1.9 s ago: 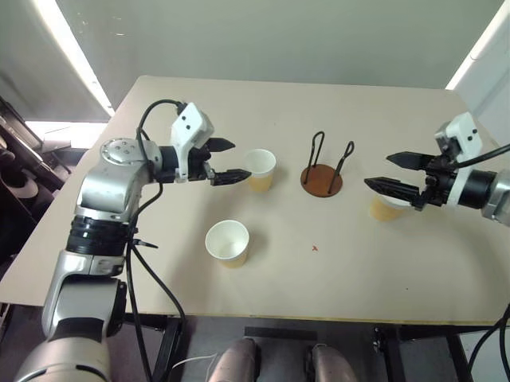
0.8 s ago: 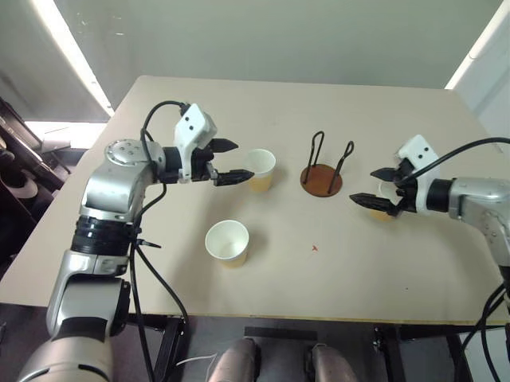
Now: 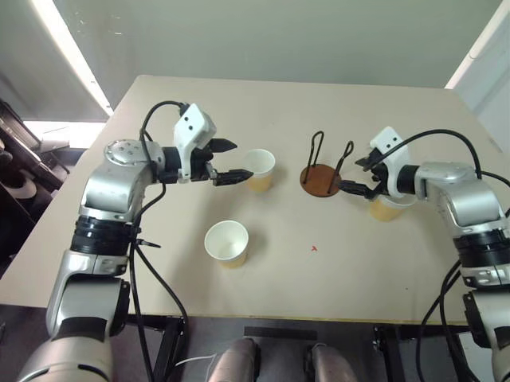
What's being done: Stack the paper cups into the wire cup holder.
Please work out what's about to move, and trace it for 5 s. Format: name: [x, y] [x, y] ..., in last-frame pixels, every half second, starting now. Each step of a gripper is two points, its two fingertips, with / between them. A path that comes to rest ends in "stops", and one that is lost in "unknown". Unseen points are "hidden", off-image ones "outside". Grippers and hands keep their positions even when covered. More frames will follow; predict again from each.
wire cup holder with wooden base: [324, 171] [324, 171] [323, 172] [326, 202] [329, 232] stops
left gripper: [237, 146]/[254, 174] [237, 146]/[253, 174] [236, 146]/[252, 174] [244, 166]/[249, 199] [252, 186]/[247, 223] [253, 182]/[247, 218] [240, 175]/[231, 216] [226, 192]/[210, 238] [226, 208]/[208, 252] [231, 208]/[216, 248] [238, 208]/[223, 246]
right gripper: [355, 162]/[336, 185] [342, 159]/[322, 180] [332, 167]/[329, 170] [337, 197]/[334, 201] [341, 228]/[339, 232] [353, 228]/[349, 252] [377, 190]/[369, 218] [378, 178]/[374, 207] [372, 188]/[372, 217] [371, 194]/[372, 224] [373, 197]/[374, 227]

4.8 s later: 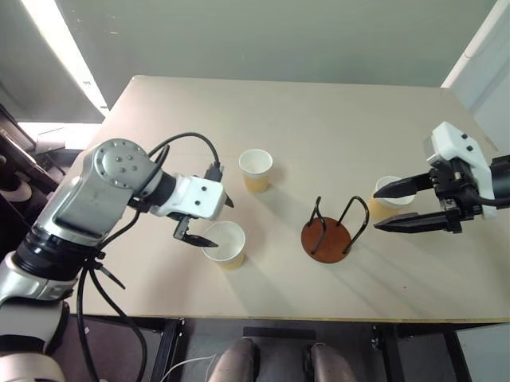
wire cup holder with wooden base: [331, 234] [331, 234] [331, 234] [331, 234] [331, 234] [334, 235] [338, 235] stops
yellow and white paper cup: [226, 244] [226, 244] [226, 244] [228, 244] [242, 229] [269, 187] [316, 166] [344, 178] [348, 198] [346, 218] [345, 224]
yellow and white paper cup: [390, 198] [390, 198] [390, 198] [390, 198] [390, 198] [395, 199] [402, 201] stops
yellow and white paper cup: [256, 170] [256, 170] [256, 170] [256, 170] [256, 170] [260, 170] [265, 169] stops
left gripper: [234, 208]/[219, 246] [243, 208]/[229, 245] [250, 207]/[236, 243] [253, 213]/[243, 238] [258, 214]/[256, 219] [283, 167]/[284, 174] [331, 142]/[332, 150] [362, 154]/[362, 162] [374, 154]/[367, 173] [381, 148]/[368, 182] [350, 124]/[339, 166]
right gripper: [372, 196]/[373, 226] [375, 199]/[376, 229] [374, 195]/[375, 227] [367, 185]/[370, 220] [367, 185]/[370, 220] [389, 178]/[389, 212] [413, 182]/[410, 215] [425, 192]/[418, 225] [426, 192]/[418, 225] [426, 189]/[416, 222] [416, 190]/[407, 221]

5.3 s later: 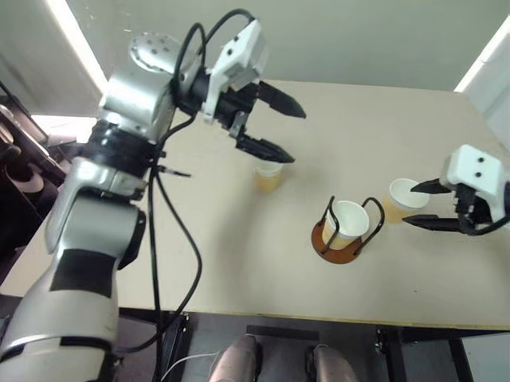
yellow and white paper cup: [405, 201] [398, 198] [398, 198] [391, 166] [356, 174] [358, 189] [353, 205] [342, 217] stops
left gripper: [306, 117]/[295, 161] [284, 148]/[273, 192] [278, 150]/[267, 193] [266, 154]/[256, 198] [270, 159]/[257, 201] [270, 160]/[258, 203] [270, 161]/[258, 203] [269, 162]/[257, 204] [258, 156]/[251, 194] [264, 162]/[255, 195] [266, 165]/[259, 186]
right gripper: [410, 189]/[402, 219] [401, 188]/[397, 213] [395, 199]/[390, 210] [400, 169]/[390, 181] [367, 180]/[357, 194] [368, 194]/[359, 207] [363, 204]/[360, 222] [349, 199]/[356, 228] [354, 133]/[348, 173] [350, 138]/[345, 176] [355, 142]/[349, 179]

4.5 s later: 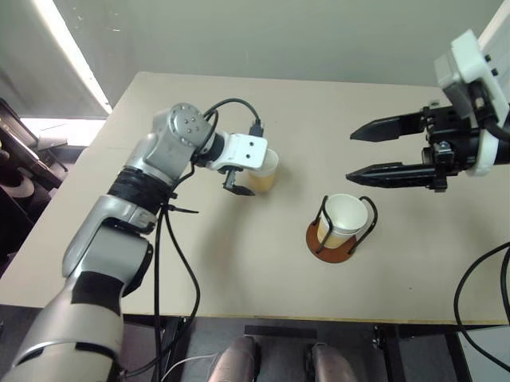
yellow and white paper cup: [262, 169] [267, 166] [271, 163] [288, 158] [324, 150] [361, 142] [380, 158] [366, 175] [362, 179] [356, 183] [351, 187]
left gripper: [264, 162]/[255, 195] [266, 165]/[259, 186] [268, 167]/[264, 176] [284, 164]/[280, 170] [320, 154]/[318, 163] [357, 145]/[355, 156] [376, 159]/[375, 171] [363, 176]/[359, 188] [359, 180]/[356, 191] [354, 185]/[350, 196] [350, 189]/[346, 199]
right gripper: [350, 138]/[345, 176] [355, 142]/[349, 179] [360, 146]/[354, 183] [372, 150]/[366, 187] [393, 159]/[387, 197] [414, 169]/[407, 207] [451, 166]/[438, 205] [439, 193]/[433, 240] [438, 194]/[433, 240] stops

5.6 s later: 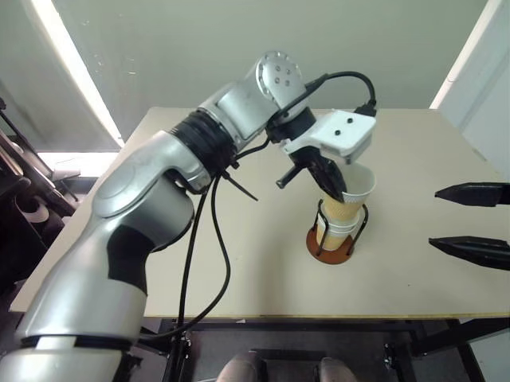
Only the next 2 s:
yellow and white paper cup: [347, 191] [345, 191] [346, 197] [345, 211] [344, 210]
left gripper: [347, 193]/[343, 203] [345, 191]/[341, 201] [345, 197]/[342, 207] [359, 191]/[342, 213] [343, 139]/[332, 177]
right gripper: [434, 194]/[428, 240] [430, 195]/[424, 241] [430, 195]/[423, 240] [430, 196]/[422, 240] [422, 183]/[415, 225]

